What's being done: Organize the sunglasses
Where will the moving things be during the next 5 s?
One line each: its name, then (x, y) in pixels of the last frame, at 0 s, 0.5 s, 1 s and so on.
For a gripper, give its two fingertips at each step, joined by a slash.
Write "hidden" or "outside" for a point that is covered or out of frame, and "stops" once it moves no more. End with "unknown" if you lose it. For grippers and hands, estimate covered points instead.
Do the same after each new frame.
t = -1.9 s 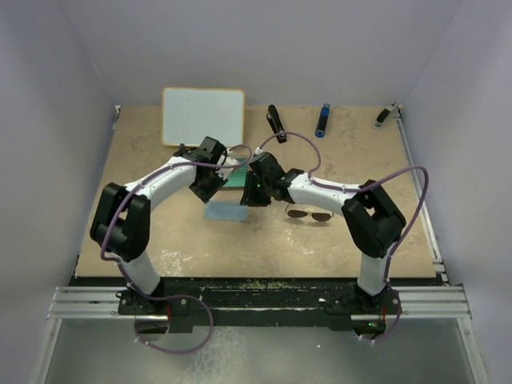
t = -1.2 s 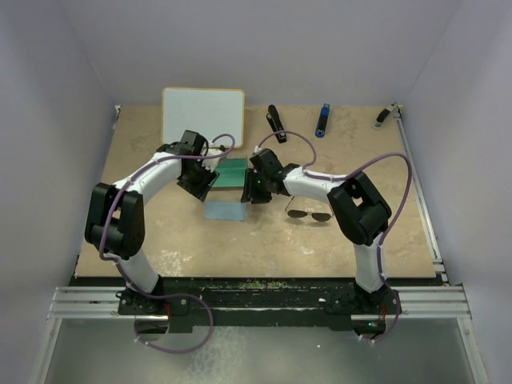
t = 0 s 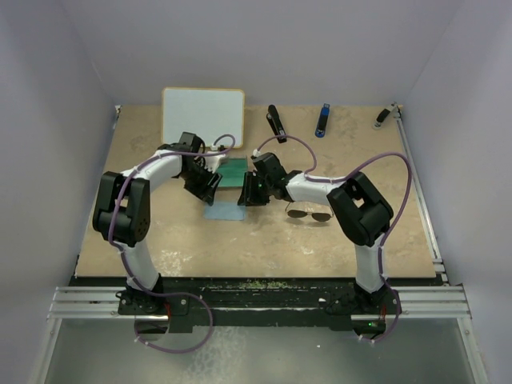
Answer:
robot's right gripper: (238, 204)/(245, 205) (239, 204)/(245, 205) (240, 205)/(245, 205) (243, 206)/(243, 206) (243, 205)/(243, 205) (246, 202)/(248, 203) (241, 201)/(250, 202) (239, 200)/(245, 200) (241, 202)/(241, 202) (245, 199)/(245, 199) (241, 192)/(241, 192)

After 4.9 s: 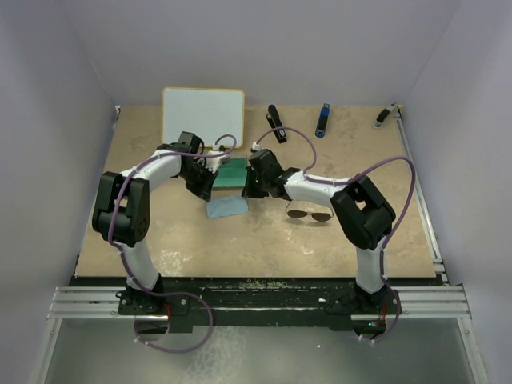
light blue cleaning cloth: (226, 207) (226, 196) (226, 185) (226, 184) stops
robot's left gripper: (210, 200)/(210, 200) (212, 188)/(212, 188) (213, 177)/(213, 177) (212, 174)/(212, 174) (211, 174)/(211, 174) (211, 170)/(211, 171) (211, 170)/(211, 170) (211, 169)/(211, 169) (210, 170)/(210, 170) (208, 170)/(209, 171) (205, 166)/(207, 167)
robot's right gripper: (243, 195)/(243, 195) (240, 185)/(240, 185) (242, 176)/(242, 176) (244, 174)/(244, 174) (242, 169)/(242, 169) (242, 169)/(242, 169) (241, 169)/(241, 169) (241, 169)/(241, 169) (241, 170)/(241, 170) (239, 172)/(246, 174) (237, 160)/(250, 164)

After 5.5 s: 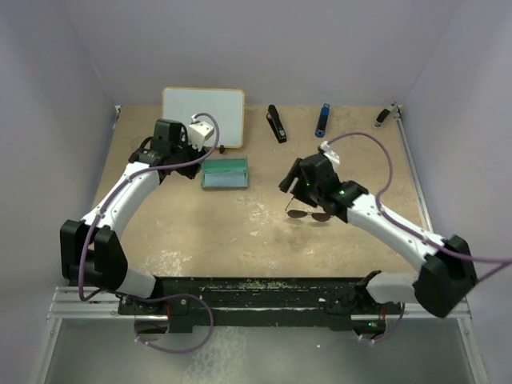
aviator sunglasses: (309, 209) (309, 209) (309, 209) (307, 208) (291, 200) (256, 192) (243, 187) (239, 189) (238, 191) (238, 192) (235, 187)
robot's left gripper: (188, 162)/(200, 170) (182, 176)/(194, 184) (182, 178)/(194, 186) (182, 181)/(194, 189) (185, 187)/(197, 195) (208, 188)/(210, 191) (229, 210)/(229, 210) (236, 195)/(236, 195) (236, 184)/(236, 184) (220, 150)/(220, 150) (226, 171)/(226, 171)
robot's right gripper: (281, 185)/(299, 194) (302, 208)/(315, 220) (306, 209)/(317, 220) (306, 209)/(310, 214) (306, 207)/(306, 207) (269, 191)/(269, 191) (255, 185)/(255, 185) (241, 188)/(241, 188) stops

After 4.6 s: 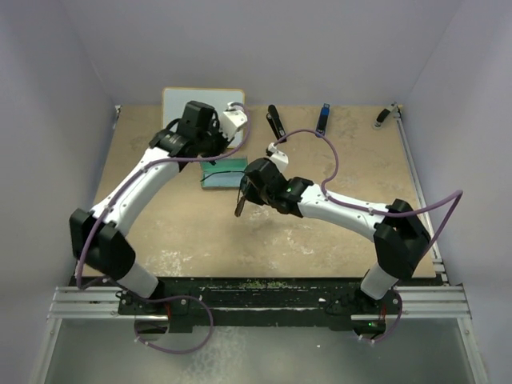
aviator sunglasses: (238, 192) (235, 187) (231, 179) (232, 181) (251, 201) (252, 213) stops
robot's left gripper: (221, 152)/(221, 152) (226, 172)/(226, 172) (228, 174)/(228, 174) (211, 159)/(211, 159) (204, 173)/(204, 173) (210, 181)/(210, 181) (212, 184)/(212, 184) (215, 186)/(215, 187) (231, 200)/(235, 205) (240, 203)/(256, 217) (237, 205)/(255, 217)
robot's right gripper: (245, 193)/(245, 193) (244, 189)/(244, 189) (234, 178)/(234, 178) (237, 180)/(237, 180) (256, 200)/(256, 200) (258, 212)/(258, 212) (254, 211)/(255, 212) (246, 211)/(256, 212) (266, 183)/(282, 190) (282, 193)/(298, 202) (276, 191)/(292, 200)

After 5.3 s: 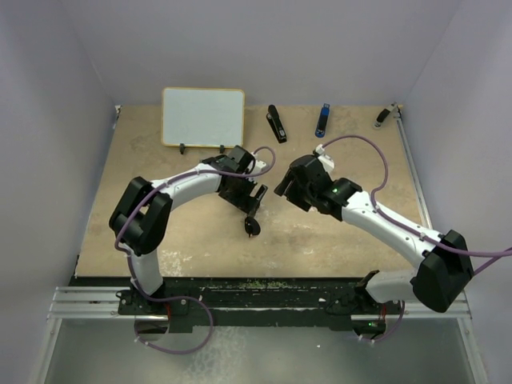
aviator sunglasses: (252, 215) (252, 215) (251, 215) (250, 214) (250, 214) (250, 214) (250, 214) (251, 214) (251, 211) (243, 201) (234, 188)
robot's left gripper: (236, 204)/(255, 215) (239, 205)/(256, 215) (245, 209)/(255, 215) (247, 210)/(252, 213) (249, 205)/(251, 208) (245, 199)/(253, 212) (245, 202)/(254, 215) (247, 204)/(255, 216) (251, 208)/(253, 211) (249, 202)/(250, 205) (237, 191)/(238, 193)
robot's right gripper: (276, 189)/(291, 198) (280, 188)/(295, 198) (283, 190)/(297, 199) (283, 191)/(297, 200) (283, 191)/(296, 199) (283, 191)/(296, 200) (284, 190)/(297, 199) (285, 189)/(299, 198) (286, 188)/(300, 197) (288, 188)/(301, 197) (286, 191)/(299, 200)

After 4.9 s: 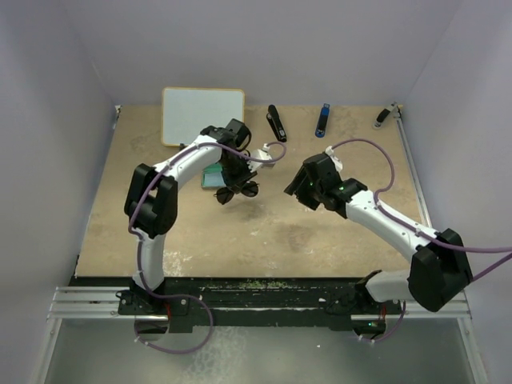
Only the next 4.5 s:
aviator sunglasses: (237, 192) (227, 178) (224, 172) (226, 174) stops
robot's left gripper: (239, 191)/(240, 193) (228, 174)/(228, 177) (226, 170)/(226, 172) (228, 174)/(228, 175) stops
robot's right gripper: (286, 190)/(299, 198) (282, 183)/(295, 192) (281, 182)/(293, 190) (281, 182)/(293, 190) (281, 181)/(292, 189) (280, 181)/(291, 188) stops

